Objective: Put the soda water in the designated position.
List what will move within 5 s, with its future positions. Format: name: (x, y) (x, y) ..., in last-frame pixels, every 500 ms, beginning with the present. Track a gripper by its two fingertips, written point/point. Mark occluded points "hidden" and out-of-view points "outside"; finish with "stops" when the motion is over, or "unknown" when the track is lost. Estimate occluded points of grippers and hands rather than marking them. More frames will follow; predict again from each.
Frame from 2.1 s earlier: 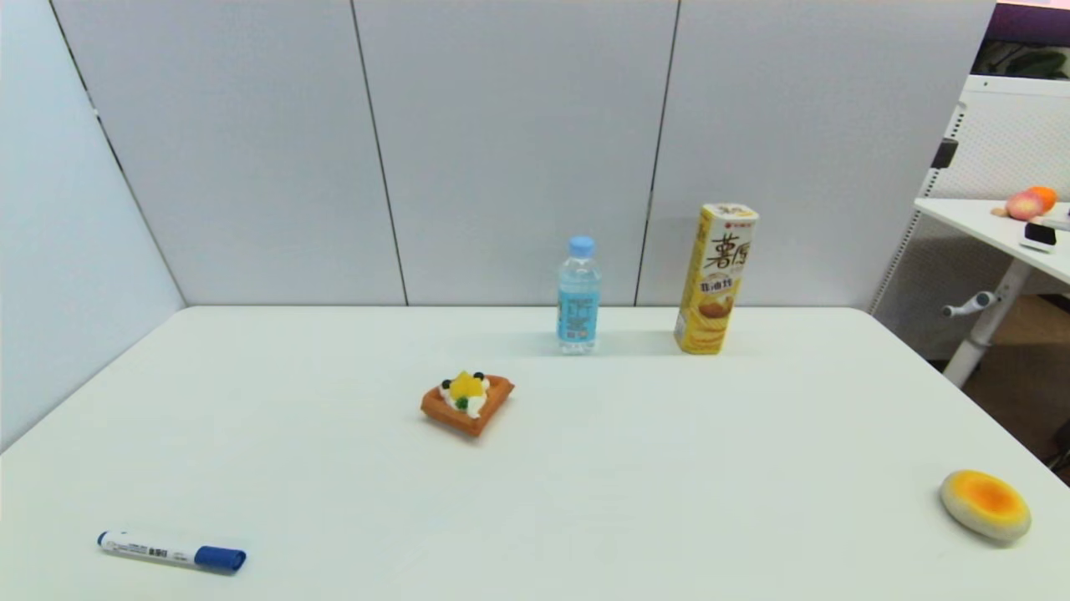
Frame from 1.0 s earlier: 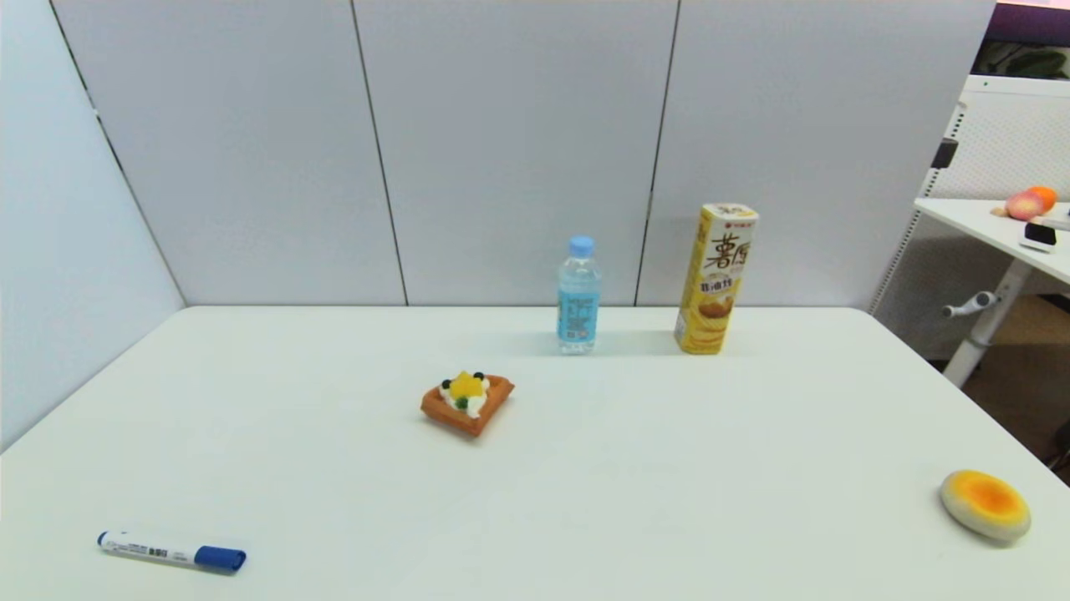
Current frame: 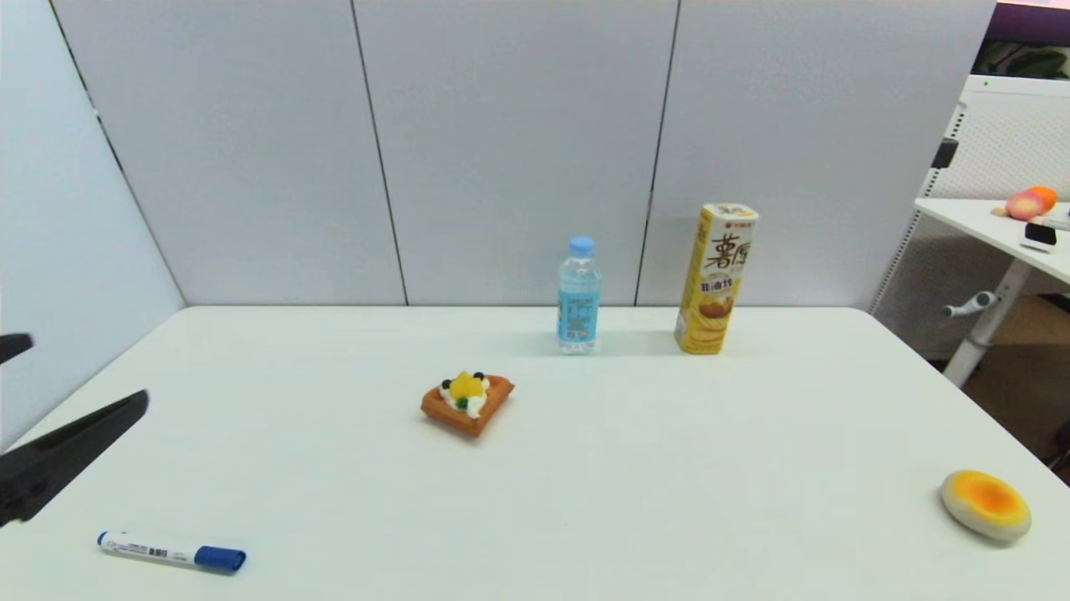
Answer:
robot's left gripper: (51, 334)/(163, 391) (334, 260)/(402, 310) (449, 275)/(508, 314) (517, 274)/(574, 304) (548, 269)/(602, 296) (559, 258)/(611, 283) (569, 257)/(621, 282) (575, 259)/(626, 284) (579, 261)/(630, 286) (587, 264)/(623, 282) (591, 265)/(618, 279)

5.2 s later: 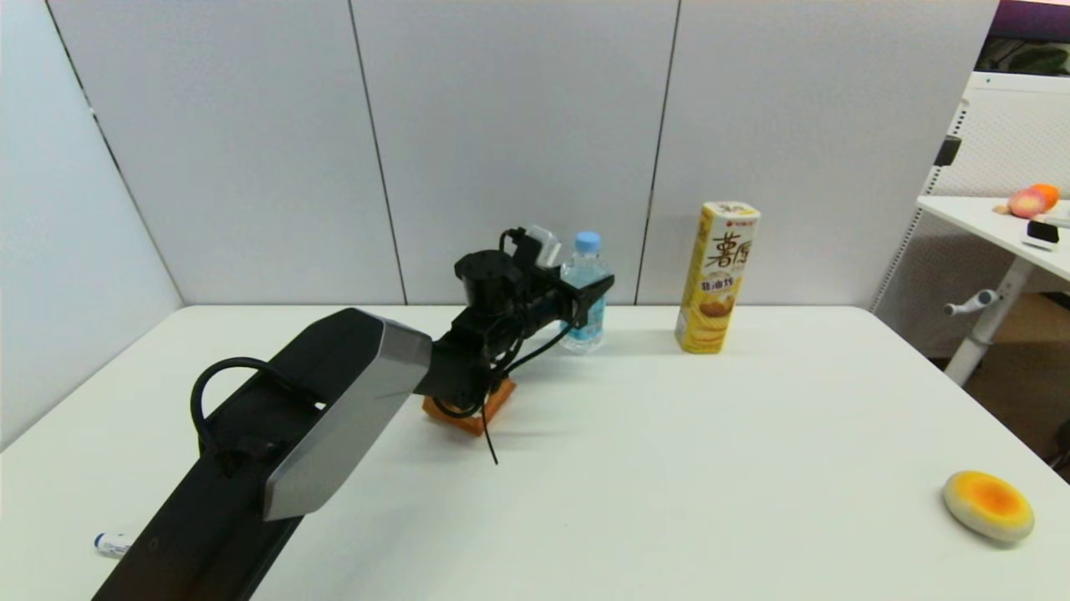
clear water bottle with blue cap and label: (583, 296) (530, 285) (477, 274) (445, 271) (456, 284) (466, 296) (471, 304) (473, 306) stops
robot's left gripper: (592, 261)/(619, 274) (571, 246)/(600, 261) (483, 235)/(512, 249) (451, 241)/(478, 253) (465, 257)/(492, 268) (476, 267)/(502, 278) (480, 271)/(506, 283) (480, 273)/(506, 284) (481, 275)/(506, 287) (480, 275)/(510, 288) (474, 270)/(517, 289)

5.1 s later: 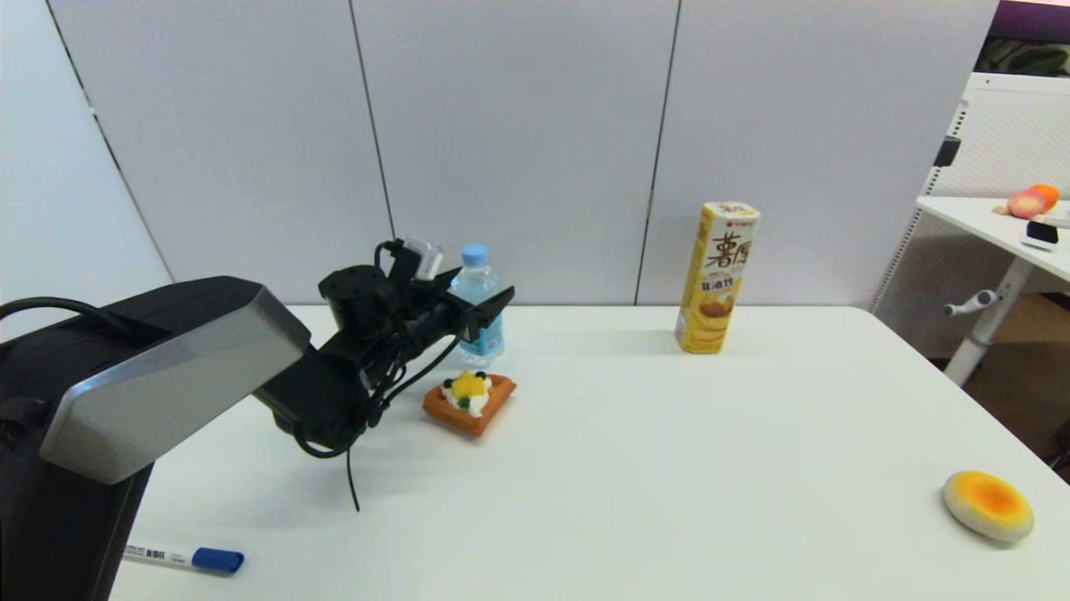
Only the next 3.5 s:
robot's left gripper: (473, 269)/(517, 289) (432, 263)/(487, 289) (277, 272)/(356, 305) (56, 409)/(159, 453) outside/(63, 547) outside stops

